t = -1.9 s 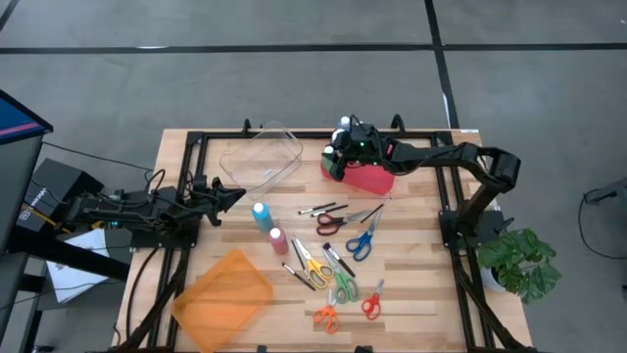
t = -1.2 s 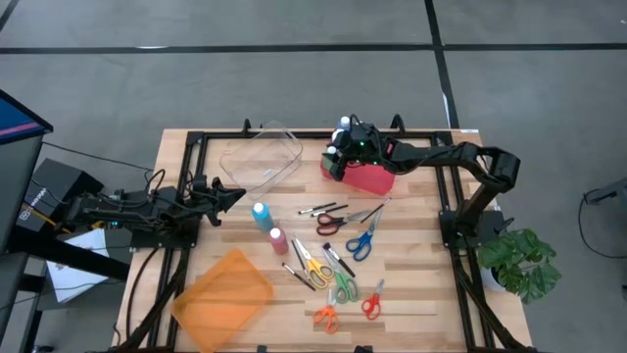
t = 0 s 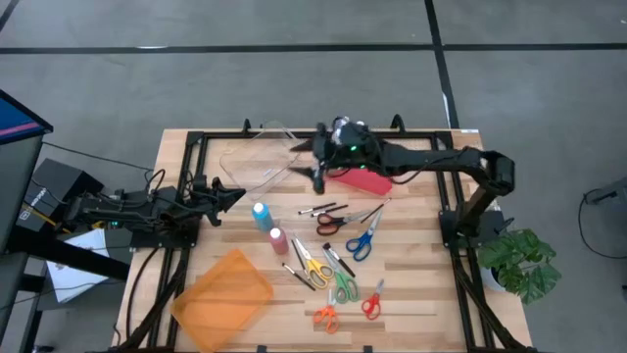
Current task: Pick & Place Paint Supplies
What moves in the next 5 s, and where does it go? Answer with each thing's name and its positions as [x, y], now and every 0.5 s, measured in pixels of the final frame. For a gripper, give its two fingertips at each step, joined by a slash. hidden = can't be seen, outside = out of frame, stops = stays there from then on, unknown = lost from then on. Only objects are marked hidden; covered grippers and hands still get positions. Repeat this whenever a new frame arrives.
light blue paint bottle: [263, 217] [263, 217] [262, 217] [262, 218] [262, 218] [265, 214] [274, 204] [296, 189] [333, 166] [355, 150] [354, 151]
robot's right gripper: [287, 169]/[289, 152] [258, 212]/[254, 196] [255, 218]/[252, 203] [258, 220]/[255, 206] [258, 214]/[256, 205] [259, 209]/[258, 202] [269, 196]/[268, 189] [285, 180]/[284, 173] [337, 156]/[338, 148] [356, 140]/[359, 134] [352, 142]/[355, 136]

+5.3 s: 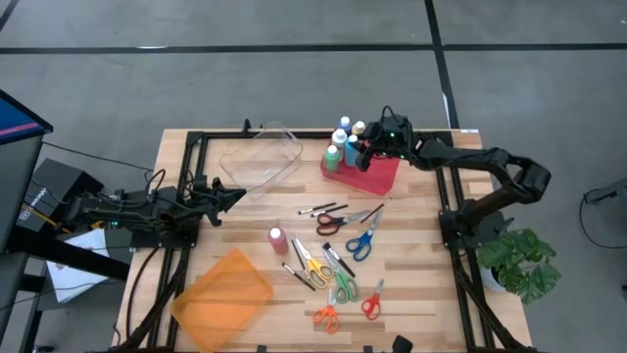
robot's right gripper: [348, 142]/[352, 137] [348, 142]/[351, 136] [347, 143]/[352, 135] [347, 138]/[354, 127] [333, 159]/[335, 144] [297, 208]/[293, 191] [275, 243]/[267, 227] stops

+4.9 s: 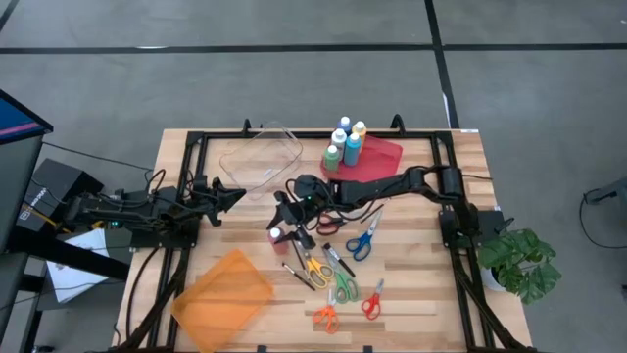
pink paint bottle: [278, 241] [278, 242] [304, 206] [330, 171] [352, 152] [358, 156] [349, 159] stops
robot's right gripper: [274, 244]/[267, 231] [273, 241]/[269, 233] [271, 228]/[268, 221] [306, 161]/[306, 153] [360, 138]/[363, 131] [354, 146]/[357, 140] [343, 152]/[346, 146] [337, 153]/[341, 147] [337, 153]/[341, 146] [337, 155]/[341, 146] [331, 148]/[337, 136]

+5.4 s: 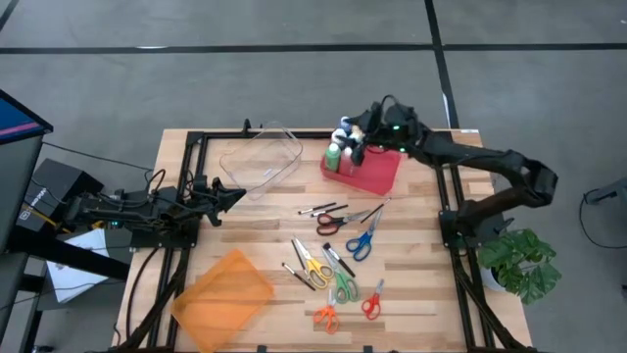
robot's right gripper: [336, 136]/[342, 121] [379, 124]/[386, 108] [394, 169]/[400, 156] [394, 205]/[400, 192] [387, 227]/[391, 212] [376, 227]/[376, 213] [383, 219]/[383, 204] [385, 202]/[389, 188] [385, 195]/[393, 185] [386, 203]/[397, 196] [385, 200]/[397, 194]

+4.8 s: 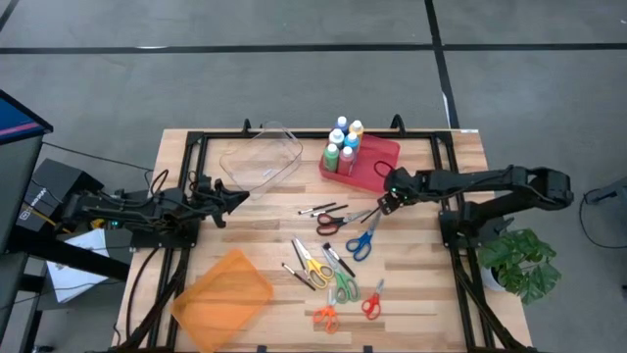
thin black paintbrush: [375, 211] [375, 211] [377, 224] stops
robot's right gripper: [386, 199]/[398, 193] [380, 201]/[392, 195] [383, 217]/[395, 211] [378, 229]/[390, 222] [377, 227]/[387, 218] [374, 235]/[380, 223] [379, 232]/[380, 230] [380, 233]/[380, 233] [380, 228]/[380, 227] [390, 237]/[395, 228] [394, 238]/[398, 232]

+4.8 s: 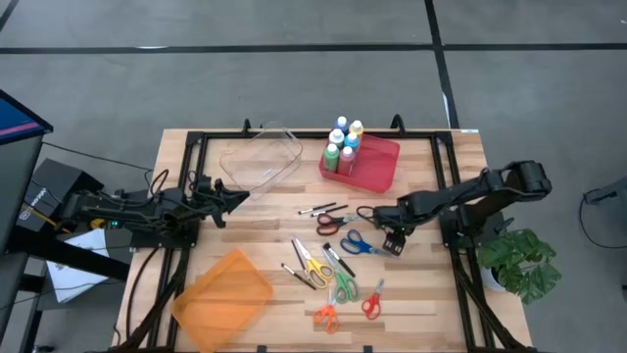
thin black paintbrush: [377, 228] [374, 226] [371, 219] [360, 204] [348, 188] [342, 172] [339, 169] [339, 169] [332, 167] [291, 152] [265, 153]
robot's left gripper: [250, 193]/[250, 194] [251, 194]/[251, 194] [248, 189]/[248, 189] [245, 183]/[244, 184] [278, 172]/[281, 179] [316, 158]/[317, 169] [338, 160]/[339, 171] [342, 163]/[343, 167] [341, 166]/[341, 166] [294, 147]/[294, 147] [267, 153]/[268, 154]
robot's right gripper: [393, 241]/[398, 231] [395, 236]/[396, 236] [388, 232]/[388, 232] [376, 224]/[376, 224] [360, 203]/[360, 203] [351, 189]/[351, 189] [350, 186]/[350, 186] [349, 186]/[349, 186] [349, 187]/[349, 186] [361, 181]/[362, 177] [360, 177]/[362, 173]

